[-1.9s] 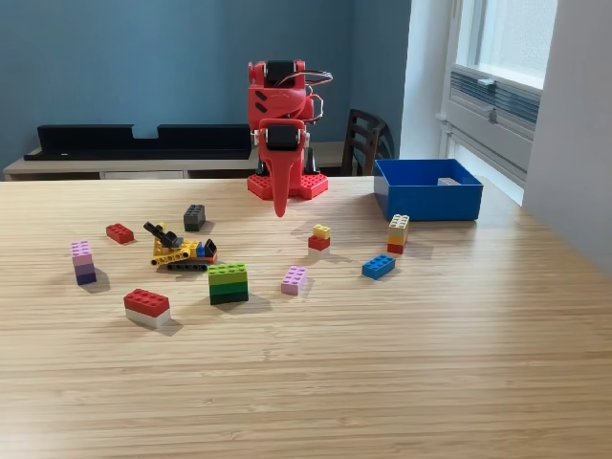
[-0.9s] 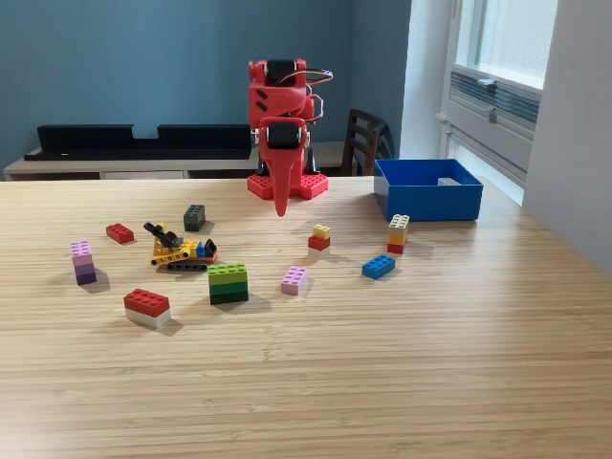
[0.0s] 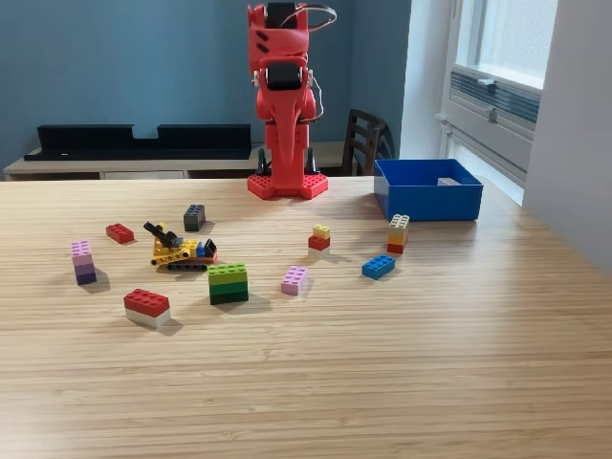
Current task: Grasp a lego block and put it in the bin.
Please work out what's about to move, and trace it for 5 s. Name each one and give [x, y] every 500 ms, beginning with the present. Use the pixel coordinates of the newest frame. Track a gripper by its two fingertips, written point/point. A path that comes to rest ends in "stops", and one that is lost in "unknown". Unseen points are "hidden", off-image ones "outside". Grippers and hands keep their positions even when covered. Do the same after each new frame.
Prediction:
pink and purple lego stack: [83, 262] [83, 262] [83, 262] [83, 262] [83, 262] [83, 262] [83, 262] [84, 261] [86, 259] [93, 245] [122, 188]
gripper: [288, 166]/[288, 166] [274, 163]/[274, 163] [197, 177]/[195, 177] [137, 182]/[102, 177] [127, 208]/[89, 206] [110, 230]/[71, 229] [110, 259]/[71, 261] [115, 275]/[81, 278] [92, 276]/[81, 276] [111, 272]/[101, 273] [124, 205]/[114, 205]

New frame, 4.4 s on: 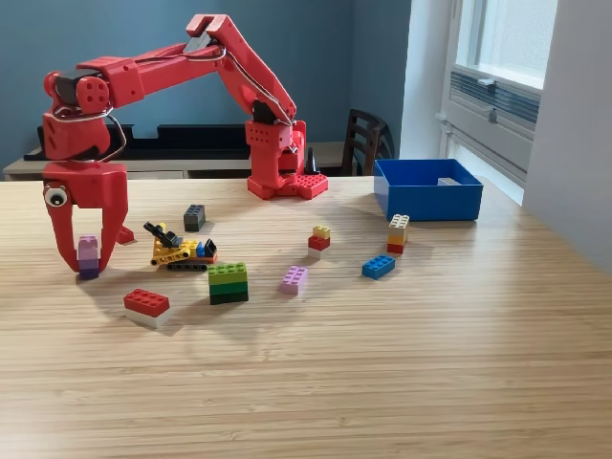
pink and purple lego stack: [88, 256] [112, 201] [213, 138] [331, 139] [404, 132] [423, 138] [423, 158] hidden hidden hidden hidden
gripper: [102, 276]/[92, 277] [120, 228]/[110, 229] [226, 151]/[218, 151] [365, 157]/[367, 158] [407, 143]/[414, 143] [425, 141]/[432, 141] [418, 178]/[429, 183] [428, 174]/[431, 175] [433, 151]/[433, 151] [400, 154]/[400, 154] [358, 161]/[358, 161]

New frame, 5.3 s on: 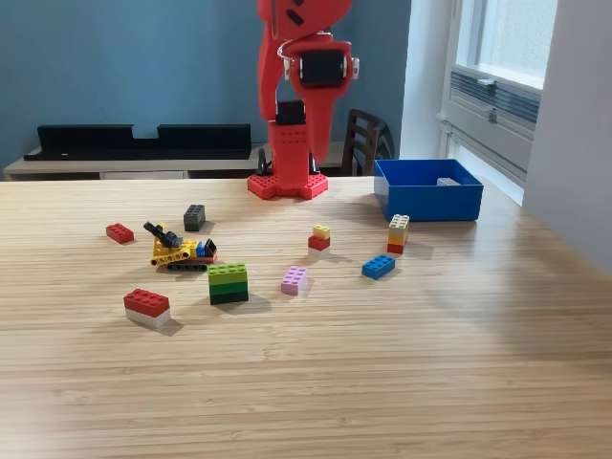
yellow and black lego excavator: [181, 250] [181, 250] [181, 250] [181, 250] [181, 250] [181, 250] [181, 250] [180, 248] [176, 246] [171, 243] [229, 214]
gripper: [321, 164]/[321, 164] [286, 167]/[286, 167] [228, 180]/[228, 180] [188, 207]/[187, 208] [193, 228]/[182, 243] [191, 241]/[179, 256] [195, 248]/[185, 260] [206, 257]/[198, 269] [204, 257]/[195, 268] [199, 239]/[195, 244] [222, 190]/[218, 192]

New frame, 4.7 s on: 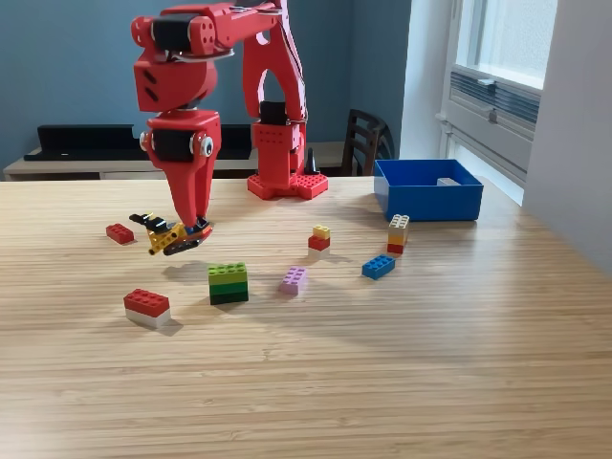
yellow and black lego excavator: [173, 235] [267, 200] [361, 168] [426, 148] [441, 164] [442, 183] stops
gripper: [199, 224]/[194, 227] [261, 175]/[258, 177] [382, 151]/[385, 153] [441, 128]/[448, 129] [437, 128]/[444, 128] [433, 132]/[444, 133] [406, 150]/[406, 150] [303, 167]/[303, 167] [293, 175]/[293, 175] [255, 182]/[255, 182] [223, 202]/[222, 203]

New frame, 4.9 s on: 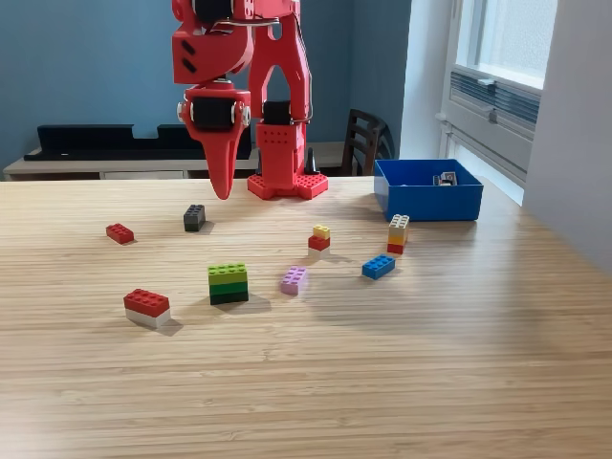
green lego stack: [228, 283] [228, 283] [228, 283] [227, 283] [229, 281] [243, 255] [322, 178] [400, 148] [427, 151] [434, 161] [441, 169]
gripper: [225, 201]/[225, 201] [218, 209]/[212, 212] [222, 255]/[218, 266] [235, 290]/[232, 305] [238, 294]/[237, 299] [254, 279]/[252, 284] [321, 179]/[322, 179] [418, 158]/[424, 159] [420, 156]/[427, 156] [433, 163]/[440, 164] [441, 172]/[464, 176]

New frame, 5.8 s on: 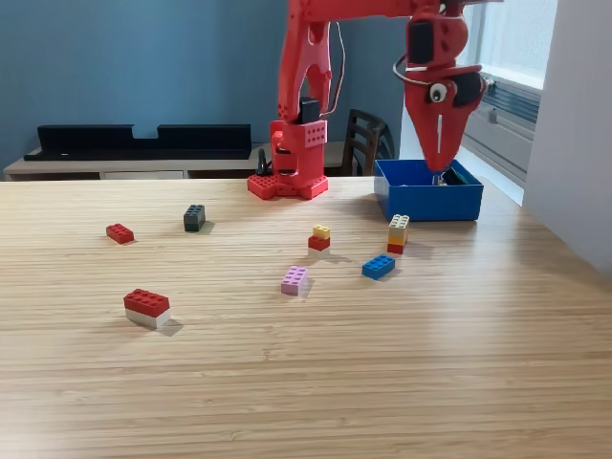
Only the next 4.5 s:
gripper: [437, 173]/[437, 173] [334, 194]/[334, 194] [307, 196]/[307, 196] [285, 196]/[285, 196] [303, 198]/[303, 198] [322, 211]/[323, 212] [318, 220]/[330, 229] [319, 213]/[337, 222] [312, 223]/[332, 231] [310, 236]/[329, 245]

